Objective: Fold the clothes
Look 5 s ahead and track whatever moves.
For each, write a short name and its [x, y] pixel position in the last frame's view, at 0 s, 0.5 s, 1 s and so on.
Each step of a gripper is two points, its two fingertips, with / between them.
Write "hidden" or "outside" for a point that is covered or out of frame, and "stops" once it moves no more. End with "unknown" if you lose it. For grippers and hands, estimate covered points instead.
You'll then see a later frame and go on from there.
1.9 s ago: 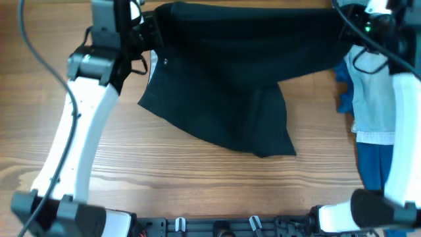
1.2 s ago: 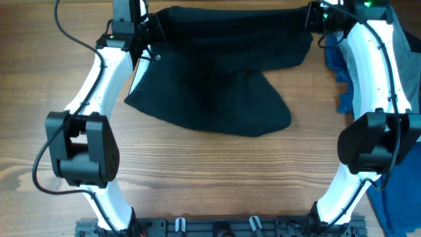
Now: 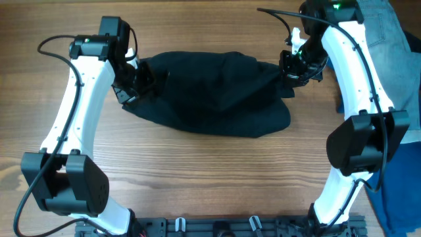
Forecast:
robot's left gripper: [153, 94]/[153, 94] [149, 102]/[150, 102] [148, 103]/[149, 103] [148, 103]/[149, 102] [148, 104]/[148, 104] [140, 114]/[154, 105] [138, 114]/[152, 106] [139, 108]/[154, 98] [139, 102]/[151, 93] [137, 89]/[153, 76] [129, 69]/[146, 57]
robot's right gripper: [282, 86]/[283, 86] [268, 94]/[268, 94] [261, 105]/[268, 106] [258, 78]/[290, 82] [267, 73]/[298, 83] [267, 74]/[298, 84] [262, 72]/[293, 82] [254, 80]/[284, 86] [254, 82]/[284, 87] stops

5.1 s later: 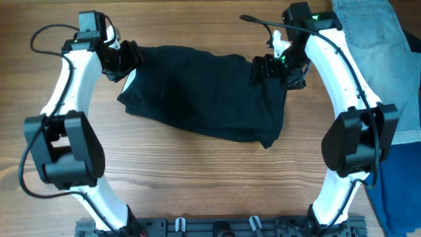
black shorts: [207, 93] [207, 93] [208, 93] [208, 94] [200, 92] [193, 89] [178, 92] [180, 91] [204, 87] [221, 85] [234, 83]
robot's left gripper: [130, 70]/[145, 60] [106, 80]/[133, 76] [134, 86]/[158, 85] [149, 88]/[149, 88] [136, 90]/[137, 90] [133, 94]/[133, 94] [127, 93]/[127, 93] [106, 99]/[108, 97] [149, 87]/[150, 87] [162, 90]/[163, 90] [144, 106]/[172, 95]
robot's right gripper: [249, 84]/[278, 88] [242, 89]/[267, 92] [242, 89]/[267, 92] [242, 89]/[267, 92] [242, 88]/[267, 92] [247, 95]/[248, 95] [246, 98]/[246, 98] [237, 90]/[254, 96] [257, 80]/[277, 92] [242, 78]/[243, 78] [282, 75]/[282, 75]

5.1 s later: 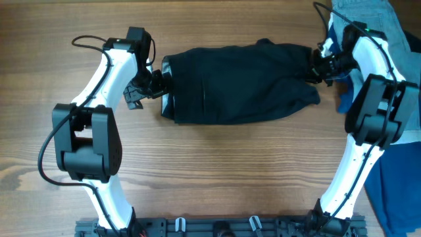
black shorts: [237, 82] [238, 80] [264, 81] [252, 83] [242, 84] [233, 86] [224, 88] stops
robot's left gripper: [143, 106]/[171, 95] [143, 104]/[171, 93] [143, 107]/[172, 96] [143, 110]/[172, 99] [143, 111]/[172, 100] [141, 110]/[169, 98] [142, 110]/[169, 97] [142, 110]/[169, 97] [152, 106]/[159, 103] [152, 108]/[161, 104] [151, 109]/[163, 104]
robot's right gripper: [295, 77]/[295, 77] [300, 61]/[300, 61] [295, 62]/[295, 62] [259, 68]/[259, 68] [226, 80]/[226, 80] [223, 77]/[223, 77] [204, 78]/[210, 79] [192, 76]/[220, 75] [290, 67]/[290, 67] [250, 80]/[272, 86] [232, 67]/[256, 71]

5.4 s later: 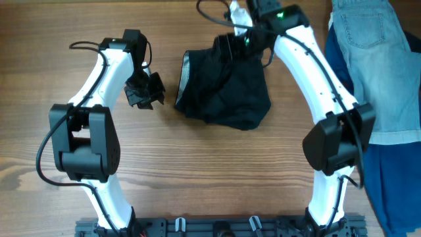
robot's left gripper: [153, 107]/[161, 103] [152, 106]/[160, 102] [109, 105]/[109, 105] [107, 103]/[107, 103] [108, 104]/[108, 104] [109, 103]/[109, 103] [109, 104]/[110, 103] [110, 105]/[110, 103] stops
robot's right gripper: [211, 56]/[233, 53] [208, 72]/[230, 71] [204, 66]/[225, 65] [172, 67]/[193, 61] [194, 80]/[222, 74] [177, 90]/[204, 79] [153, 99]/[179, 84] [208, 69]/[238, 64] [174, 90]/[201, 82] [176, 81]/[202, 75] [183, 54]/[210, 42]

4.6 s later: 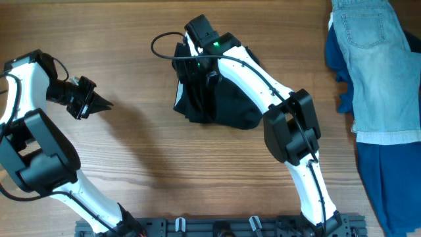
robot's left gripper: [110, 107]/[111, 105] [111, 107]/[111, 106] [159, 101]/[159, 101] [207, 79]/[207, 79] [224, 92]/[225, 92] [184, 96]/[184, 96] [173, 97]/[173, 97] [174, 90]/[174, 90] [199, 84]/[225, 80] [219, 74]/[219, 74] [202, 60]/[202, 60]
robot's right gripper: [180, 74]/[207, 67] [181, 56]/[209, 43] [254, 31]/[288, 35] [258, 49]/[286, 57] [278, 53]/[304, 64] [290, 33]/[320, 41] [293, 26]/[324, 32] [289, 28]/[321, 32] [289, 33]/[320, 37] [274, 38]/[305, 40] [270, 40]/[301, 41]

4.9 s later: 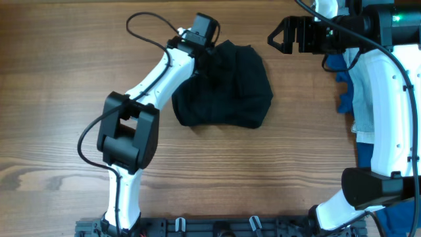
black shorts: [222, 86] [218, 84] [218, 84] [218, 84] [218, 84] [218, 84] [218, 84] [218, 84] [218, 84] [217, 84] [214, 83]
robot's left gripper: [207, 62]/[207, 62] [176, 66]/[195, 51] [196, 89]/[222, 77] [163, 85]/[189, 71] [176, 70]/[206, 58] [206, 86]/[236, 82] [216, 91]/[247, 92] [217, 85]/[246, 91] [232, 93]/[260, 103] [244, 89]/[273, 98] [238, 94]/[249, 97]
robot's right gripper: [270, 40]/[301, 41] [270, 39]/[301, 40] [272, 43]/[304, 44] [274, 44]/[307, 45] [274, 44]/[307, 45] [289, 33]/[322, 38] [360, 33]/[390, 52] [355, 35]/[384, 54] [351, 41]/[380, 61] [334, 45]/[363, 63] [333, 46]/[362, 64]

